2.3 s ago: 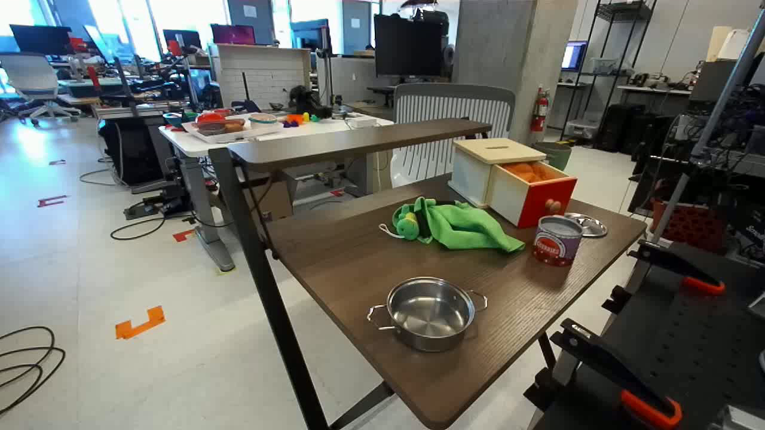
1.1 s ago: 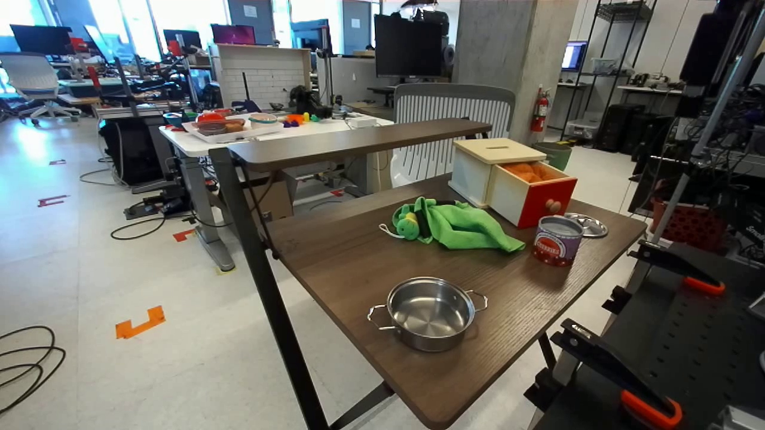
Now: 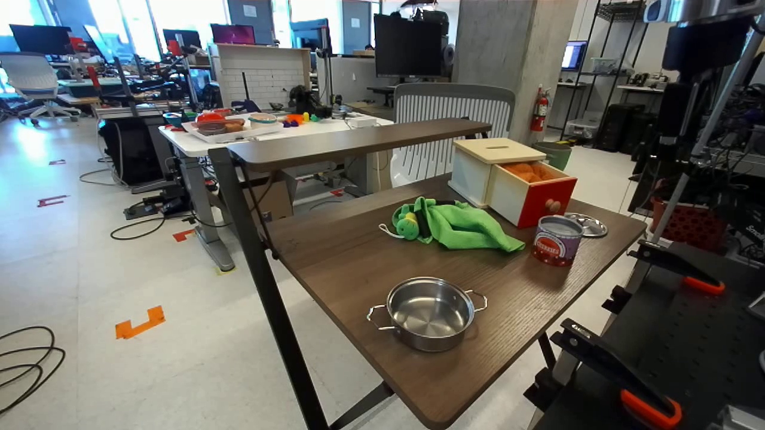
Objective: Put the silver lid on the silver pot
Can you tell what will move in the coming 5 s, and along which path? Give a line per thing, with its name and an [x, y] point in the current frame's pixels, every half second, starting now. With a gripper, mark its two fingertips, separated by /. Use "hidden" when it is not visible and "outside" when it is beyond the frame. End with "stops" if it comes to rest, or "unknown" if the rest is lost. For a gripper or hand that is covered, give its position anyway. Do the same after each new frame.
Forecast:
silver lid: [585, 225] [585, 225] [585, 225] [585, 225] [584, 225] [582, 223] [585, 221] [598, 220] [614, 223] [619, 192] [593, 185]
gripper: [687, 140]/[668, 159] [641, 170]/[622, 187] [611, 191]/[591, 205] [599, 208]/[583, 224] [590, 217]/[580, 230] [582, 218]/[579, 222] [584, 219]/[582, 222] [604, 218]/[602, 222] [621, 220]/[620, 225] [626, 190]/[626, 195] [601, 181]/[602, 186]

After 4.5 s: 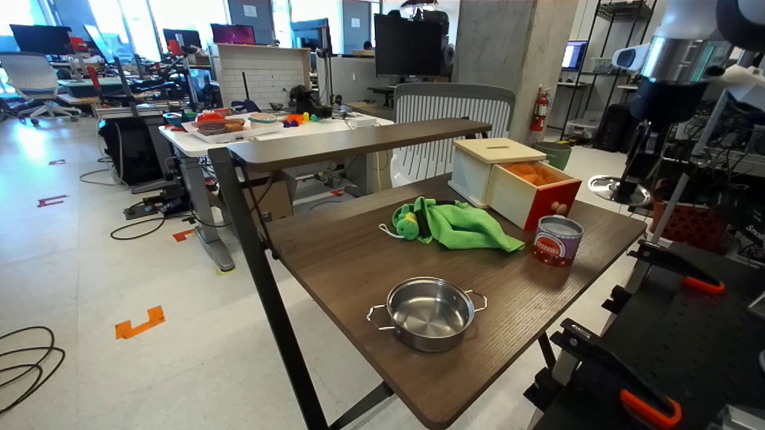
silver lid: [619, 190] [591, 184] [563, 210] [536, 238] [524, 264] [515, 281] [515, 281] [515, 281] [515, 281] [509, 277] [503, 277]
gripper: [626, 188]/[626, 193] [598, 181]/[600, 186] [564, 197]/[569, 203] [538, 229]/[545, 237] [525, 257]/[532, 265] [514, 268]/[524, 282] [507, 256]/[528, 283] [506, 253]/[530, 285] [500, 250]/[527, 286] [498, 262]/[516, 286] [494, 263]/[500, 271]

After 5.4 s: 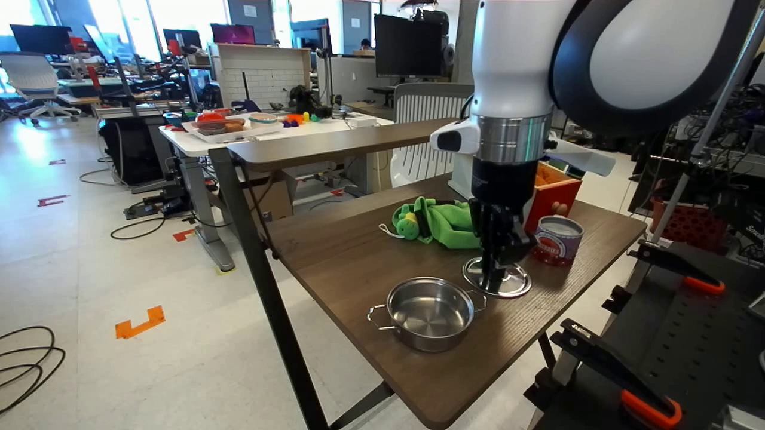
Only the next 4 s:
silver lid: [497, 277] [489, 267] [485, 246] [462, 256] [447, 284] [437, 302] [422, 294] [421, 297] [420, 301]
gripper: [489, 268]/[495, 276] [478, 264]/[485, 273] [477, 230]/[484, 239] [453, 247]/[462, 257] [436, 277]/[447, 287] [426, 293]/[437, 303] [412, 285]/[423, 295] [410, 291]/[421, 301] [401, 279]/[424, 301]

